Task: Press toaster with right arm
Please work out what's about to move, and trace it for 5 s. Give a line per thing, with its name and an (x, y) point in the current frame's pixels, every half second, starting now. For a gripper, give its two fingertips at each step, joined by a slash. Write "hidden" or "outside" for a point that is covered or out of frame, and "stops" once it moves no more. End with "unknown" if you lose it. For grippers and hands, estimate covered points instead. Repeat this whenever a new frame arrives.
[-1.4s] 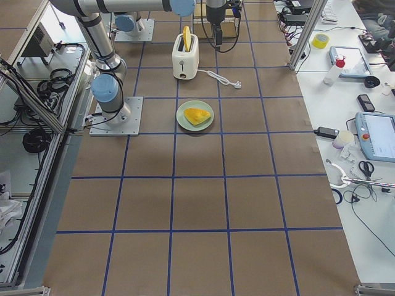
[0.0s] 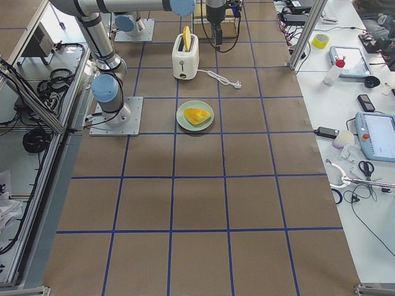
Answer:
robot's right gripper: (214, 37)/(218, 50) (214, 37)/(217, 50) (214, 37)/(217, 50) (203, 35)/(203, 48) (177, 43)/(176, 46) (185, 52)/(185, 53) (191, 61)/(191, 61) (185, 60)/(185, 60) (185, 58)/(185, 58) (185, 59)/(185, 60) (183, 62)/(183, 62)

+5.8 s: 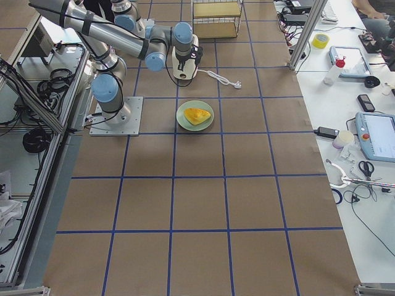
robot's right gripper: (182, 65)/(182, 65) (182, 67)/(182, 67) (181, 69)/(181, 69) (181, 72)/(181, 72) (181, 80)/(181, 80) (187, 79)/(187, 79) (202, 61)/(201, 63) (210, 44)/(211, 56) (216, 36)/(220, 49) (215, 34)/(219, 45) (217, 38)/(221, 49)

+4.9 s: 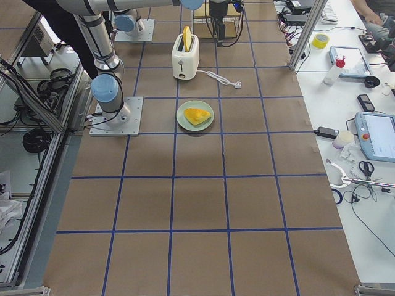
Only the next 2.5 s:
robot's right gripper: (215, 36)/(219, 46) (220, 43)/(221, 55) (221, 43)/(221, 56) (221, 41)/(222, 54) (221, 39)/(221, 51) (221, 38)/(223, 50)

